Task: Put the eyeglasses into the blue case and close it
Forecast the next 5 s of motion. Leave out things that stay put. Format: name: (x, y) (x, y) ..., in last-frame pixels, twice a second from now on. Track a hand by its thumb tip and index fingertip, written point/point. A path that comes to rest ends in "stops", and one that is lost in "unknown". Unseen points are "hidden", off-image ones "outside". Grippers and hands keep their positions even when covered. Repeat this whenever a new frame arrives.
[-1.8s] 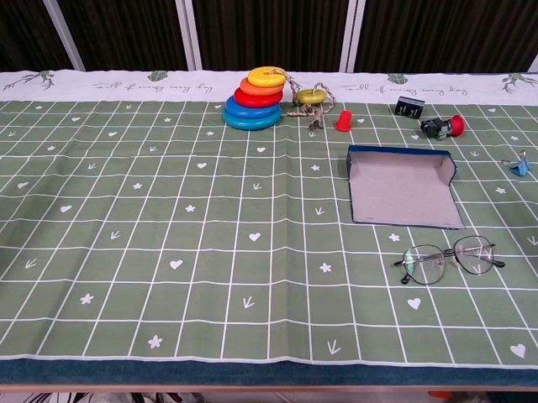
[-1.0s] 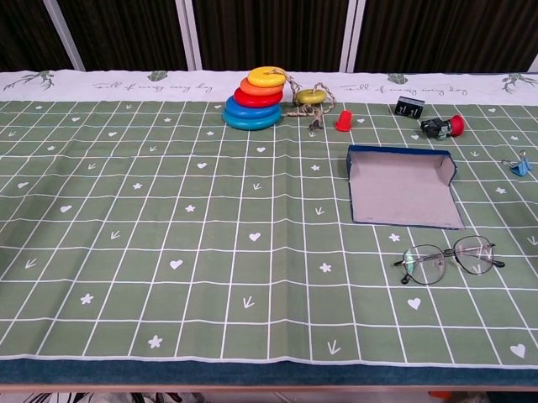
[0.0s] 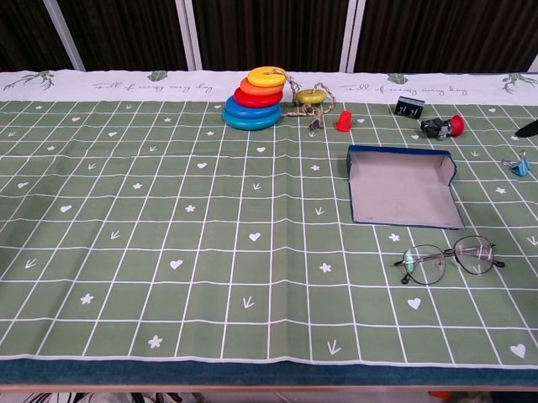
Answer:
black-framed eyeglasses: (450, 259) (450, 259) (450, 259) (450, 259) (450, 259) (449, 259) (449, 258) (451, 257) (451, 257) (451, 258) (451, 247)
right robot hand: (536, 214)/(515, 134) (471, 244)/(435, 190) (464, 245)/(443, 209) (459, 247)/(451, 225) (456, 249)/(453, 235) (454, 253)/(451, 240) (451, 254)/(451, 244) (451, 253)/(453, 245) (450, 253)/(454, 245) (448, 251)/(453, 246) (449, 241)/(455, 236)

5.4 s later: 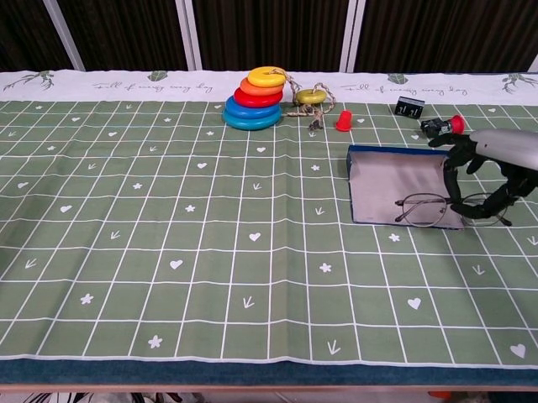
black-framed eyeglasses: (453, 210) (435, 154) (417, 163) (401, 168) (396, 170) (395, 173) (395, 174) (395, 174) (395, 174) (397, 173) (403, 170)
right robot hand: (451, 207)/(457, 201) (430, 151)/(438, 147) (414, 160)/(419, 157) (398, 165)/(403, 162) (397, 166)/(397, 162) (411, 161)/(400, 121) (426, 167)/(401, 112) (426, 185)/(393, 152) (418, 191)/(388, 166) (421, 194)/(393, 171) (426, 190)/(399, 169)

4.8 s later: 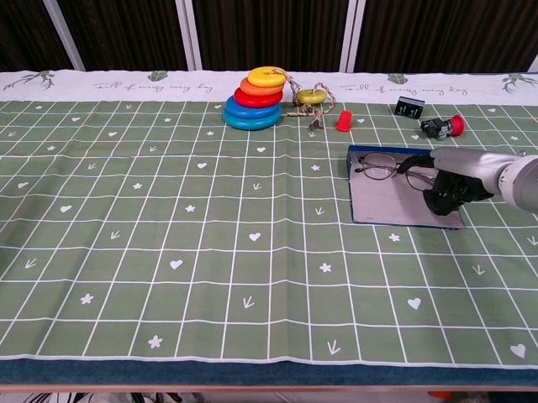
blue glasses case: (403, 186) (403, 186) (403, 186) (403, 186) (403, 186) (403, 186) (403, 186) (403, 186) (403, 186) (403, 181) (403, 176)
right robot hand: (425, 195)/(398, 172) (426, 187)/(399, 165) (425, 181)/(398, 159) (430, 206)/(403, 140) (425, 228)/(401, 181) (415, 231)/(395, 181) (411, 226)/(397, 189) (413, 228)/(398, 191) (414, 228)/(398, 190) (413, 219)/(399, 193) (414, 208)/(400, 191)

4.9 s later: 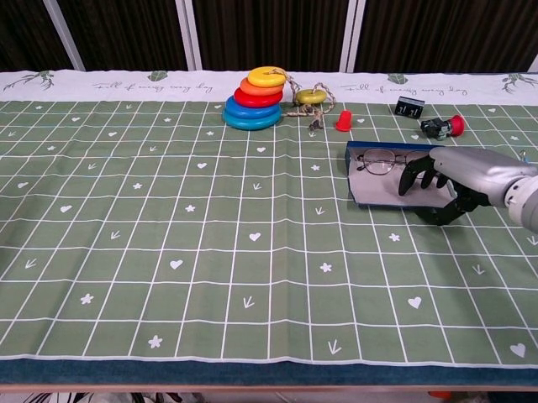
black-framed eyeglasses: (401, 163) (401, 161) (401, 161) (401, 161) (401, 161) (399, 164) (403, 183) hidden hidden hidden hidden
blue glasses case: (403, 177) (403, 169) (403, 168) (403, 168) (403, 168) (403, 168) (414, 184) (414, 193) (415, 186) stops
right robot hand: (414, 211)/(401, 194) (411, 195)/(396, 181) (401, 185)/(392, 169) (396, 175)/(392, 165) (394, 178)/(397, 172) (396, 175)/(401, 170) (418, 180)/(420, 171) (406, 179)/(411, 172) (407, 167)/(411, 160) (413, 160)/(400, 147) (427, 169)/(405, 124)

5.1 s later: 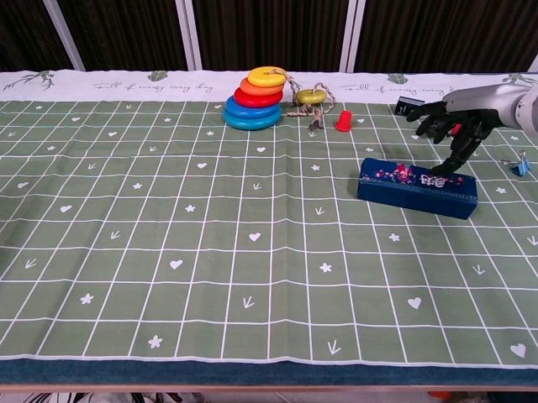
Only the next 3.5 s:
right robot hand: (430, 171)/(408, 119) (423, 196)/(401, 163) (420, 197)/(406, 167) (421, 192)/(409, 164) (440, 197)/(416, 138) (475, 195)/(448, 111) outside outside

